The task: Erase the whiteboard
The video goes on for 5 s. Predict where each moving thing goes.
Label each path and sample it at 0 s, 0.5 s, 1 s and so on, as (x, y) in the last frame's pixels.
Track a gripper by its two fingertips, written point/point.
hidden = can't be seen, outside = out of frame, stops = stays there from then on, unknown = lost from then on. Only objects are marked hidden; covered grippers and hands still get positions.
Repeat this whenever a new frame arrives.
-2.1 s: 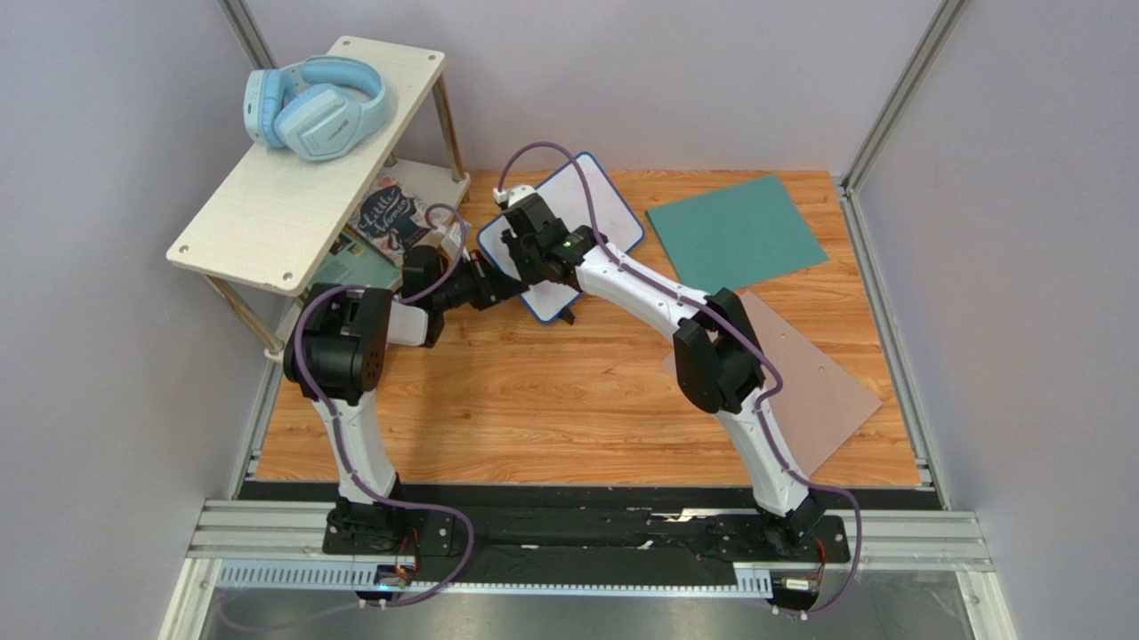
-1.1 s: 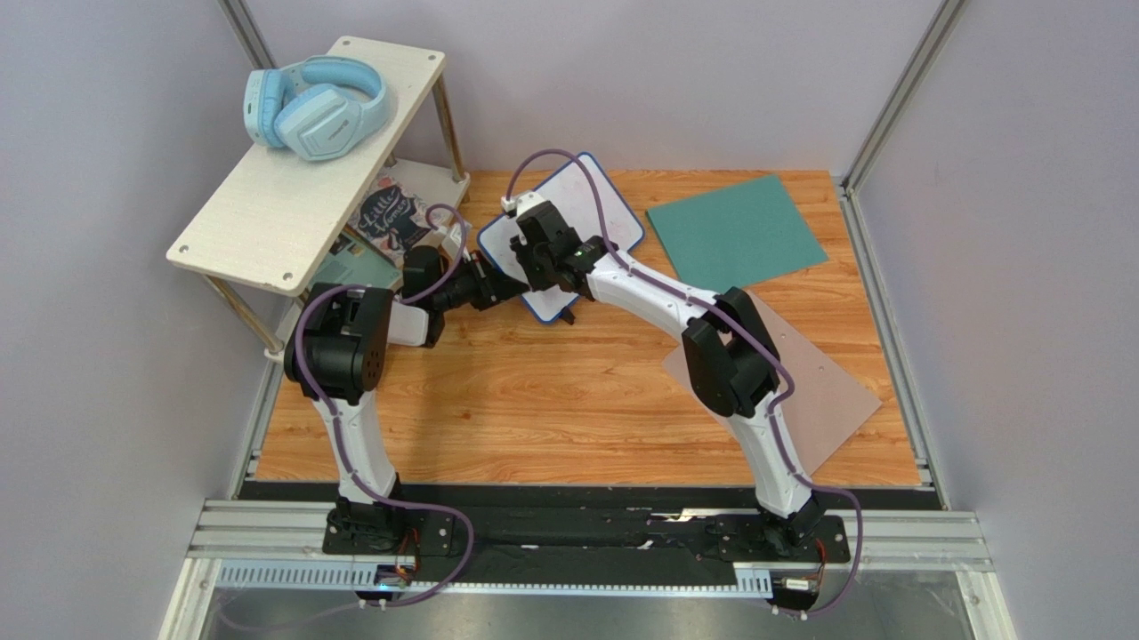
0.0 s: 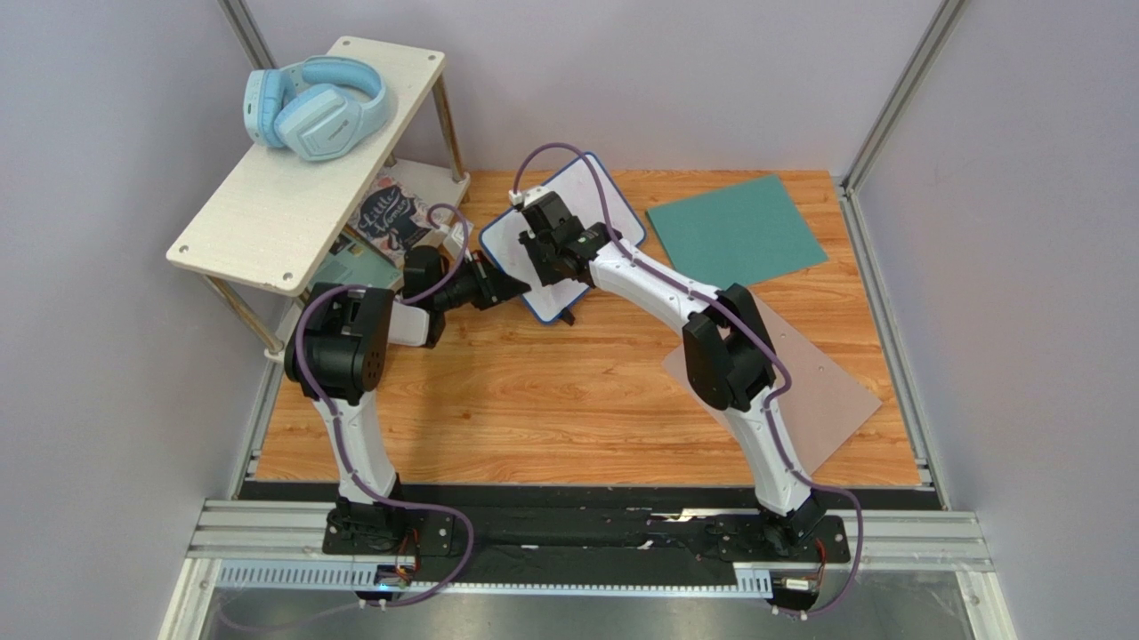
yellow eraser: hidden hidden hidden hidden hidden hidden hidden (580, 198) (618, 227) (596, 256) (594, 235)
robot's right gripper: (546, 273)/(553, 269) (519, 249)/(527, 245) (496, 255)/(504, 250) (513, 262)/(521, 258) (545, 242)/(553, 239) (605, 209)/(613, 208) (567, 205)/(575, 203) (597, 203)/(605, 203) (607, 237)/(614, 239) (589, 265)/(596, 266) (593, 242)/(599, 244)

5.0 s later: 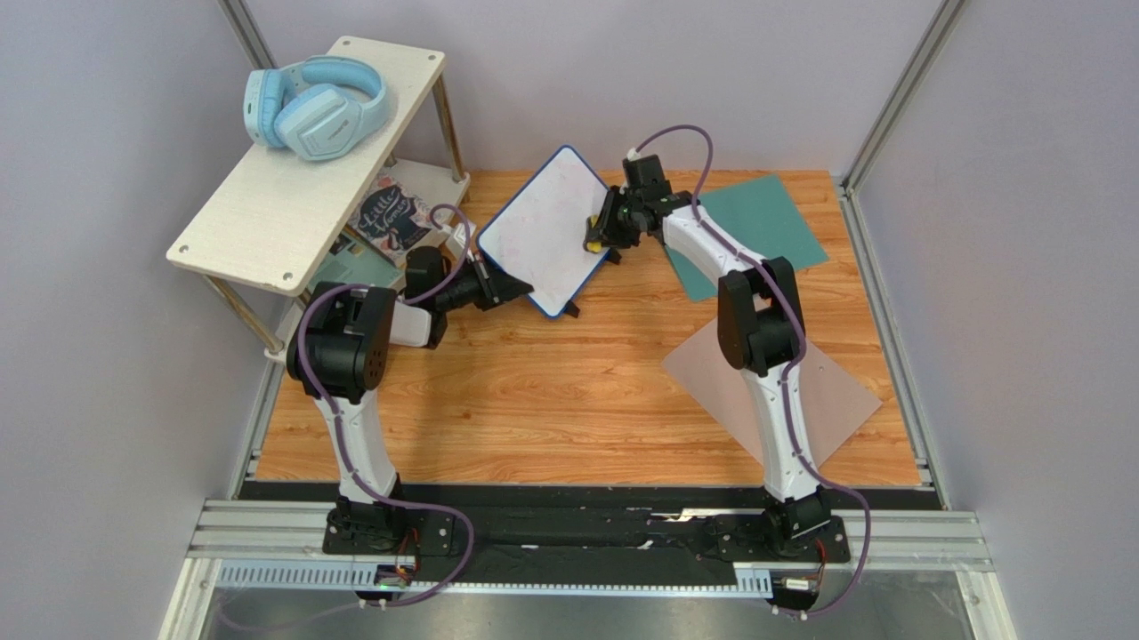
yellow eraser: (594, 235) (601, 225) (597, 231) (595, 241) (592, 253) (585, 246) (572, 270) (593, 291) (638, 342) (628, 351) (623, 356)
robot's left gripper: (532, 287)/(532, 287) (532, 287)/(532, 287) (532, 288)/(532, 288) (532, 288)/(532, 288) (532, 288)/(532, 288) (531, 288)/(531, 288) (531, 289)/(531, 289) (530, 292)/(530, 292) (528, 307)/(528, 307) (528, 314)/(532, 313) (519, 314)/(525, 313)
robot's right gripper: (594, 238)/(601, 241) (606, 228)/(613, 231) (593, 236)/(599, 237) (588, 255)/(595, 257) (589, 261)/(595, 263) (580, 250)/(587, 252) (559, 289)/(566, 289) (609, 265)/(617, 266) (634, 345)/(642, 345) (615, 348)/(650, 347) (609, 324)/(609, 324)

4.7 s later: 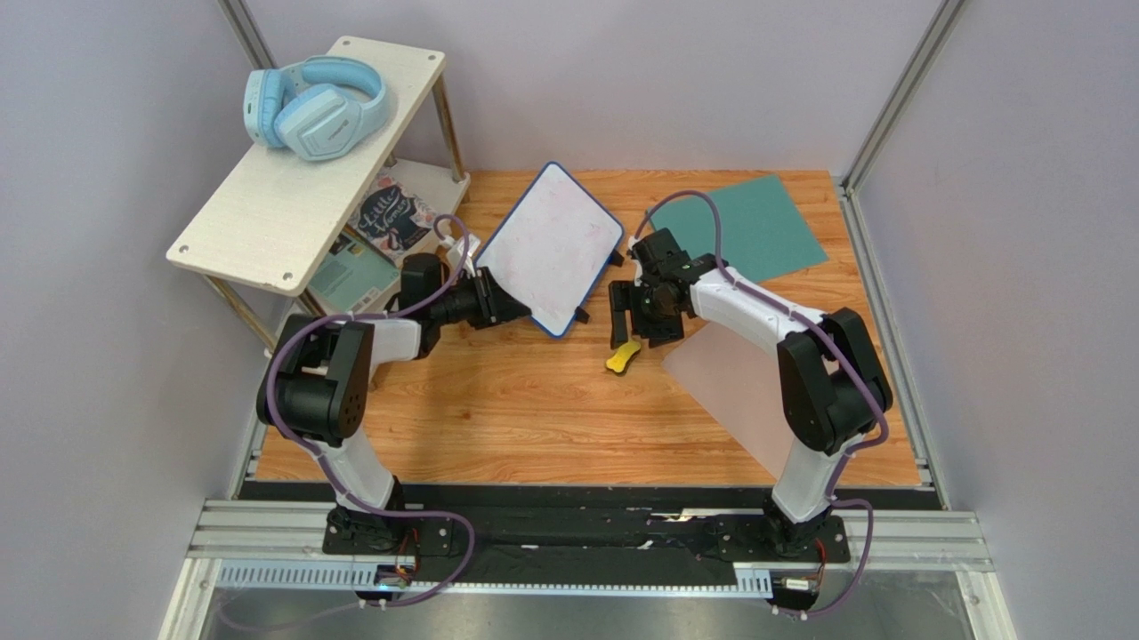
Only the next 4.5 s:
blue-framed whiteboard: (550, 251) (547, 252) (539, 255) (531, 258) (527, 260) (527, 260) (529, 257) (542, 257) (556, 265) (557, 268)
robot's left gripper: (526, 311)/(530, 310) (518, 316)/(525, 315) (504, 325)/(512, 324) (493, 330)/(502, 329) (493, 336)/(502, 335) (493, 340)/(501, 339) (494, 341)/(501, 341) (494, 342)/(501, 341) (493, 341)/(499, 340) (470, 341)/(504, 340)
robot's right gripper: (612, 346)/(647, 344) (605, 318)/(605, 318) (582, 316)/(582, 316) (518, 332)/(518, 332) (570, 322)/(603, 310) (581, 320)/(605, 310) (596, 308)/(606, 304) (598, 308)/(603, 307) (609, 326)/(614, 325) (594, 351)/(638, 339)

